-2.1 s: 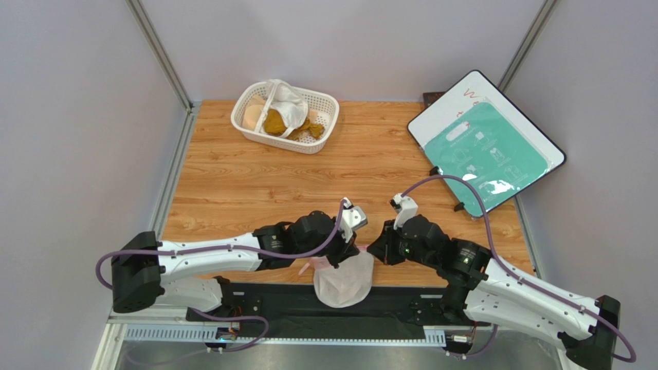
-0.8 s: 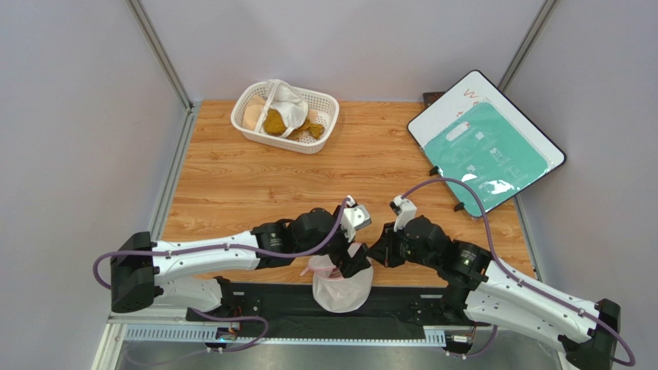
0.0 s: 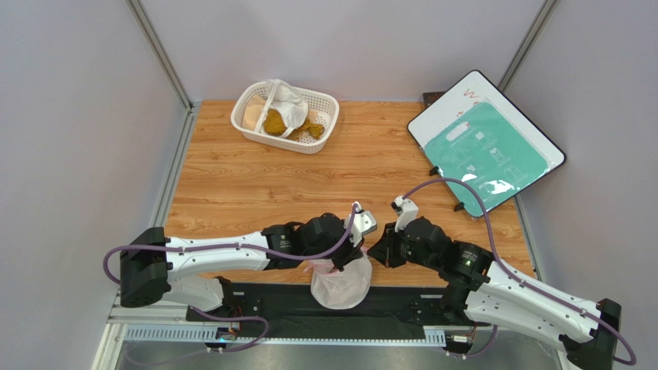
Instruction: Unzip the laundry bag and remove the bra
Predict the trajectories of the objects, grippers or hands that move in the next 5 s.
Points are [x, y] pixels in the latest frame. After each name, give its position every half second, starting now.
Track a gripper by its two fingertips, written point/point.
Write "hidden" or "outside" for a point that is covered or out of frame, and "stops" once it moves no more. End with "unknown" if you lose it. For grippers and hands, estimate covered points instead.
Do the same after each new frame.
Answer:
white mesh laundry bag with pink zipper: [340, 277] [340, 270] [336, 250] [339, 249] [335, 253] [336, 252] [340, 248] [338, 247] [335, 245] [331, 247] [333, 250]
robot's left gripper: [362, 255]/[362, 255] [354, 252]/[354, 252] [343, 251]/[343, 251] [341, 236]/[354, 265] [359, 242]/[369, 266] [360, 249]/[361, 250] [350, 247]/[350, 247] [336, 244]/[336, 244] [324, 242]/[324, 242] [316, 241]/[316, 241] [312, 244]/[321, 256]

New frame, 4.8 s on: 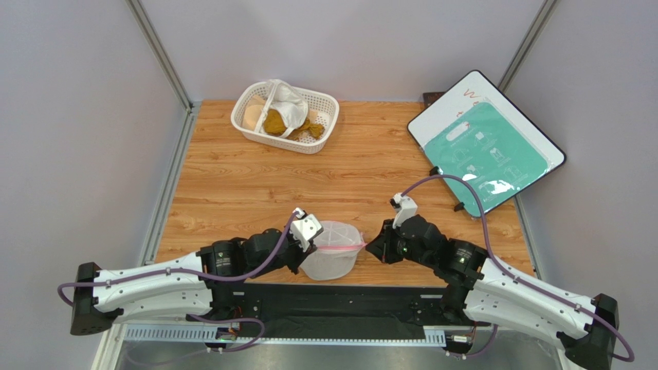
white mesh laundry bag with pink zipper: [332, 250] [334, 250] [335, 251] [336, 253] [336, 254] [334, 253] [334, 248] [346, 251] [349, 257] stops
robot's left gripper: [316, 247]/[316, 247] [301, 227]/[323, 249] [294, 234]/[318, 250] [298, 242]/[316, 252] [305, 248]/[308, 250] [304, 248]/[304, 248] [295, 240]/[295, 240] [294, 240]/[294, 240] [295, 241]/[295, 241] [293, 240]/[297, 241] [297, 219]/[317, 228]
robot's right gripper: [369, 246]/[369, 246] [375, 246]/[398, 244] [357, 232]/[381, 223] [330, 241]/[352, 227] [326, 238]/[340, 228] [345, 217]/[345, 217] [373, 199]/[373, 199] [394, 219]/[413, 223] [386, 223]/[408, 224] [351, 251]/[370, 249] [351, 256]/[369, 255]

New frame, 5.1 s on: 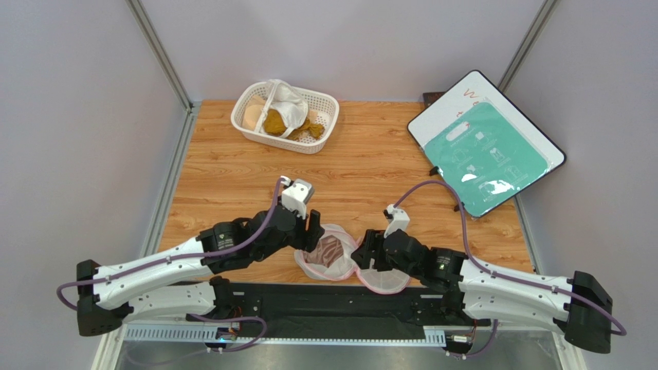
dusty pink bra: [325, 251] [326, 251] [326, 251] [326, 251] [326, 251] [327, 253] [332, 255] [337, 257] [336, 254] stops
robot's left gripper: [305, 220]/[324, 230] [327, 244]/[338, 253] [315, 246]/[331, 255] [315, 245]/[329, 252] [320, 251]/[320, 251] [330, 240]/[330, 240] [341, 238]/[341, 238] [346, 236]/[346, 236] [342, 227]/[342, 227] [341, 227]/[341, 227] [341, 220]/[341, 220]
robot's right gripper: [352, 255]/[370, 254] [354, 254]/[373, 254] [355, 254]/[374, 254] [357, 256]/[376, 255] [357, 256]/[376, 256] [357, 265]/[375, 263] [351, 262]/[369, 257] [345, 260]/[362, 252] [337, 281]/[351, 268] [327, 281]/[341, 264] [333, 280]/[336, 276]

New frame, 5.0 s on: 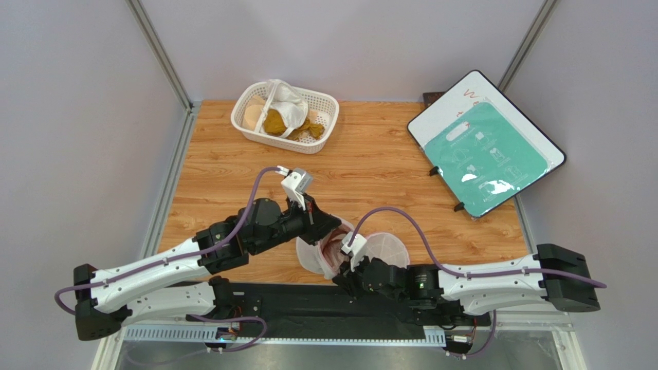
dusty pink bra: [335, 249] [331, 246] [327, 247] [326, 246] [326, 245] [328, 243] [327, 243] [327, 242] [328, 239] [345, 209] [343, 148]
robot's left gripper: [341, 220]/[341, 220] [331, 208]/[331, 208] [326, 233]/[326, 233] [323, 234]/[323, 234] [330, 242]/[330, 242] [304, 224]/[327, 236] [291, 228]/[308, 231] [303, 235]/[305, 236] [301, 237]/[301, 237] [300, 237]/[300, 237] [287, 228]/[309, 233]
robot's right gripper: [333, 280]/[336, 276] [335, 282]/[335, 282] [328, 274]/[351, 256] [336, 251]/[362, 247] [325, 251]/[339, 248] [334, 247]/[334, 247] [335, 246]/[335, 246] [335, 247]/[335, 247] [340, 238]/[340, 238] [356, 194]/[356, 194] [345, 125]/[345, 125]

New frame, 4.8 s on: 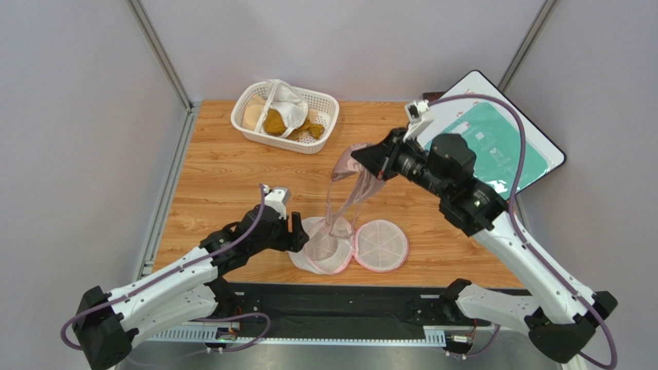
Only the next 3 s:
dusty pink bra: [354, 181] [330, 107] [311, 82] [306, 91] [299, 115] [298, 121] [299, 121]
robot's left gripper: [289, 233]/[308, 237] [282, 223]/[307, 229] [274, 222]/[300, 228] [273, 219]/[300, 226] [277, 219]/[303, 226] [266, 214]/[293, 222] [248, 217]/[276, 222]
robot's right gripper: [355, 152]/[355, 152] [326, 76]/[326, 76] [304, 50]/[304, 50] [301, 68]/[301, 68] [277, 100]/[296, 95] [308, 101]/[333, 99] [364, 192]/[390, 189]

